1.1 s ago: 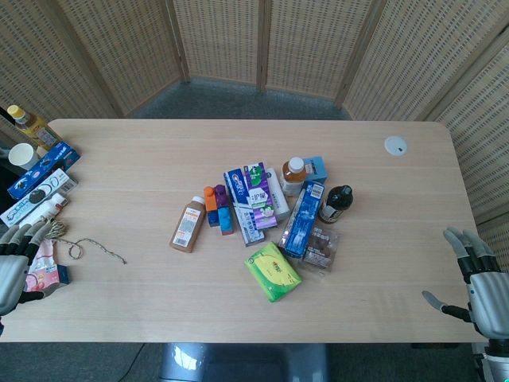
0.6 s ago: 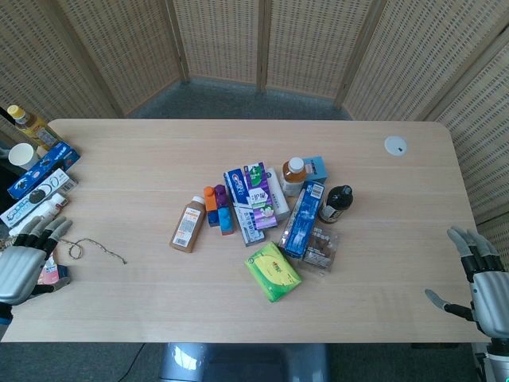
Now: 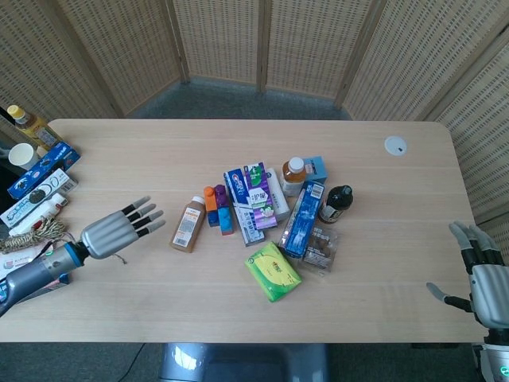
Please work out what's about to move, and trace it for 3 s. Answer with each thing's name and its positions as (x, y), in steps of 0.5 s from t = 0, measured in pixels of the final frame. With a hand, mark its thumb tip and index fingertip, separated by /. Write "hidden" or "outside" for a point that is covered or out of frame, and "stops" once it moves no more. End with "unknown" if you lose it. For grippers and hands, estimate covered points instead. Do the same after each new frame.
brown bottle with white cap and label: (188, 225) (188, 225) (188, 225) (187, 225) (180, 220) (177, 226) (175, 220)
left robot hand: (137, 238)/(165, 222) (171, 240)/(192, 230) (184, 241)/(208, 232) (188, 237)/(212, 234) (181, 222)/(197, 239) (183, 216)/(200, 236) (169, 203)/(195, 221)
right robot hand: (427, 283)/(450, 224) (433, 282)/(459, 222) (437, 282)/(464, 222) (438, 282)/(466, 222) (437, 283)/(466, 222) (436, 284)/(464, 224) (433, 287)/(460, 226)

